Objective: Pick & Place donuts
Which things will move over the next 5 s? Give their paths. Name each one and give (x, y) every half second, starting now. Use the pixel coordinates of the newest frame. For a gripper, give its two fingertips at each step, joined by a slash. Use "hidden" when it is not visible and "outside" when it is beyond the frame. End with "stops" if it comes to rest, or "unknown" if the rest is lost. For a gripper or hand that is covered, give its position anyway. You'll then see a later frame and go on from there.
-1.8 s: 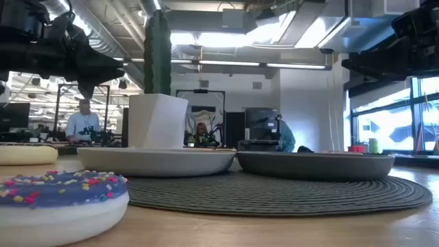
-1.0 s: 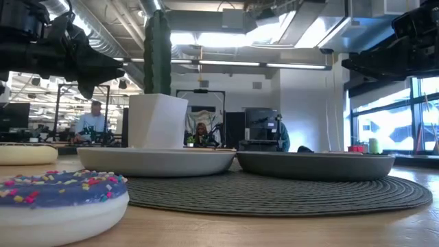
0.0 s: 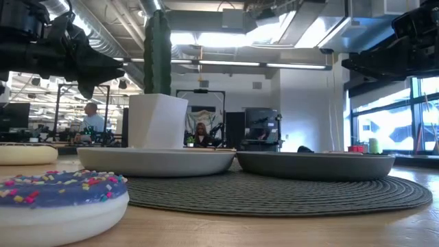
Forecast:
pink frosted donut: (342, 158) (342, 158) (342, 158) (342, 158) (342, 158) (342, 158) (342, 158) (342, 158) (336, 152) (327, 143) (318, 136)
robot's right gripper: (352, 60)/(345, 62) (352, 59)/(345, 62) (352, 59)/(345, 62) (347, 63)/(343, 61) (352, 59)/(345, 63) (342, 60)/(339, 71) (337, 69)/(340, 80) (342, 119)/(353, 122) (344, 152)/(355, 153) (348, 158)/(353, 158) (312, 118)/(313, 118)

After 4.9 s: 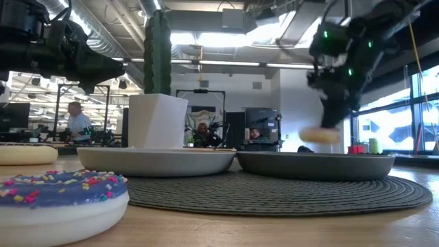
pink frosted donut: (320, 135) (313, 139) (307, 143) (303, 144) (301, 143) (300, 144) (300, 149) (300, 156) stops
robot's left gripper: (124, 72)/(123, 67) (124, 72)/(123, 67) (124, 72)/(123, 67) (124, 72)/(123, 67) (124, 72)/(123, 67) (124, 72)/(123, 67) (124, 72)/(123, 67) (124, 73)/(123, 67) (123, 57)/(119, 49) (114, 82)/(113, 76) (40, 126)/(39, 124)
robot's right gripper: (321, 130)/(321, 130) (315, 116)/(315, 117) (306, 143)/(306, 143) (301, 141)/(301, 141) (299, 139)/(300, 140) (299, 139)/(300, 140) (299, 139)/(300, 141) (310, 104)/(309, 110) (311, 106)/(312, 107) (303, 100)/(305, 103) (303, 101)/(306, 103)

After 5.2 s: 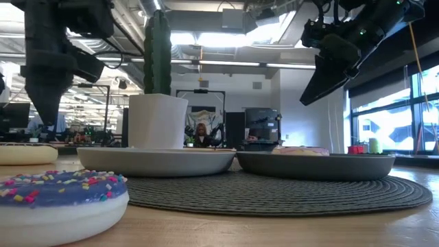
chocolate frosted yellow donut: (22, 154) (22, 154) (22, 154) (22, 154) (21, 152) (41, 139) (93, 109) (154, 95) (219, 85) (248, 78) (250, 78)
robot's left gripper: (50, 126)/(51, 125) (47, 126)/(51, 125) (53, 126)/(60, 123) (27, 142)/(33, 141) (23, 146)/(27, 147) (18, 150)/(20, 151) (85, 113)/(86, 113) (152, 102)/(152, 102) (219, 84)/(219, 84) (243, 77)/(243, 76) (243, 75)/(243, 75)
robot's right gripper: (303, 101)/(306, 103) (304, 101)/(306, 103) (308, 105)/(309, 105) (308, 104)/(309, 105) (308, 104)/(309, 105) (308, 105)/(309, 105) (305, 102)/(305, 102) (287, 53)/(276, 59) (298, 38)/(281, 38) (298, 44)/(277, 38) (278, 63)/(260, 56)

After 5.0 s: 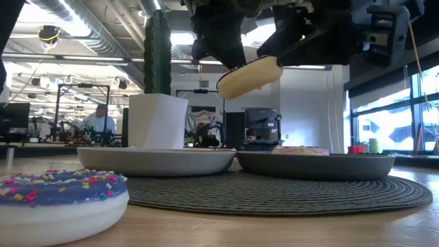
chocolate frosted yellow donut: (250, 78) (250, 78) (256, 82) (264, 87) (276, 111) (286, 137) (285, 147) (291, 155) stops
robot's left gripper: (243, 75)/(243, 75) (246, 72)/(246, 72) (242, 74)/(243, 72) (233, 73)/(237, 67) (220, 57)/(226, 51) (221, 56)/(227, 51) (222, 56)/(228, 51) (220, 58)/(225, 52) (202, 80)/(208, 76) (208, 83)/(214, 80) (212, 81)/(219, 77)
robot's right gripper: (278, 63)/(260, 56) (271, 64)/(264, 62) (267, 64)/(266, 64) (277, 64)/(276, 63) (288, 88)/(288, 88) (296, 119)/(296, 119) (298, 135)/(296, 134) (300, 122)/(289, 120) (389, 69)/(355, 85) outside outside

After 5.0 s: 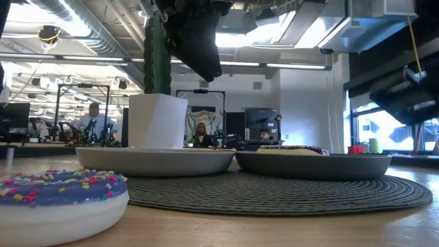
pink frosted donut: (300, 156) (300, 156) (300, 156) (300, 156) (300, 156) (292, 155) (287, 154) (285, 154) hidden hidden hidden
chocolate frosted yellow donut: (291, 155) (291, 155) (291, 155) (291, 155) (291, 155) (276, 155) (268, 155) stops
mint green frosted donut: hidden hidden hidden (355, 131) (359, 137) (346, 144) (337, 148) (334, 150) stops
dark gray plate: (313, 165) (313, 165) (313, 165) (313, 165) (313, 165) (305, 166) (300, 165) (297, 165) stops
light gray plate: (155, 162) (155, 162) (155, 162) (155, 162) (155, 162) (145, 161) (142, 161) stops
round woven placemat: (264, 191) (264, 191) (264, 191) (264, 191) (264, 191) (250, 191) stops
robot's left gripper: (212, 81)/(219, 77) (213, 80)/(219, 75) (213, 78)/(219, 73) (213, 78)/(219, 72) (213, 77)/(219, 71) (213, 77)/(219, 71) (213, 77)/(219, 71) (212, 77)/(219, 71) (212, 77)/(219, 71) (198, 71)/(203, 59) (157, 58)/(155, 40)
robot's right gripper: outside outside (381, 98)/(380, 98) (344, 127)/(344, 127) (348, 135)/(347, 135) (331, 148)/(331, 147) (333, 149)/(333, 149) (335, 150)/(333, 150) (327, 145)/(320, 140) (338, 103)/(331, 101) (360, 88)/(351, 90)

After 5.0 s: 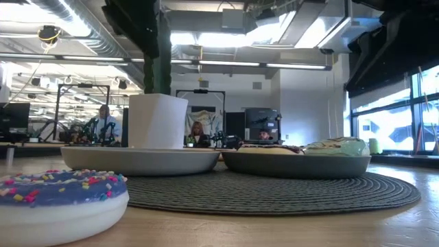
small chocolate sprinkled donut: hidden hidden hidden hidden hidden hidden hidden (128, 115) (143, 138) (145, 146) (143, 149)
robot's left gripper: (157, 58)/(155, 40) (129, 61)/(116, 31) (59, 81)/(53, 81) outside/(1, 123) outside outside outside (110, 117)/(113, 115) (147, 145)/(150, 144) (145, 154)/(148, 152) (138, 156)/(146, 152)
robot's right gripper: (360, 88)/(351, 90) (341, 77)/(335, 79) (310, 80)/(308, 81) (305, 87)/(303, 87) (301, 89)/(300, 89) (301, 89)/(300, 89) (301, 88)/(300, 89) (293, 86)/(293, 86) (289, 89)/(289, 89) stops

